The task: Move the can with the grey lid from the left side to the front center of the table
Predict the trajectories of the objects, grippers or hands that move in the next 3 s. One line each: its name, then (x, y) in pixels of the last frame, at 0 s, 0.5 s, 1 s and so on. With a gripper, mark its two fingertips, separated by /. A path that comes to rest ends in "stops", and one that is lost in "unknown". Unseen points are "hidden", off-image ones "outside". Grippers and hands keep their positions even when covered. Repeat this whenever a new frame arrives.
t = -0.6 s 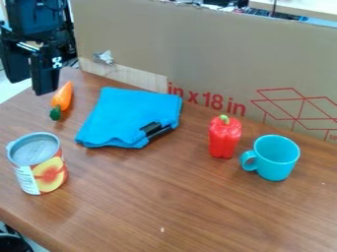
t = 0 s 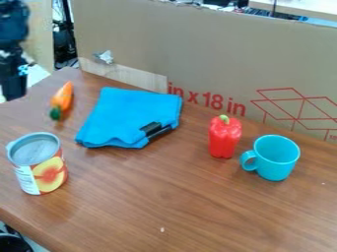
peach can with grey lid: (37, 164) (37, 164) (37, 164) (75, 193) (116, 223) (155, 249) (156, 250)
black robot gripper: (0, 87)/(15, 98) outside (0, 125)/(1, 137) (35, 157)/(49, 172) (74, 186)/(98, 202) (110, 199)/(138, 216) (113, 182)/(143, 198)

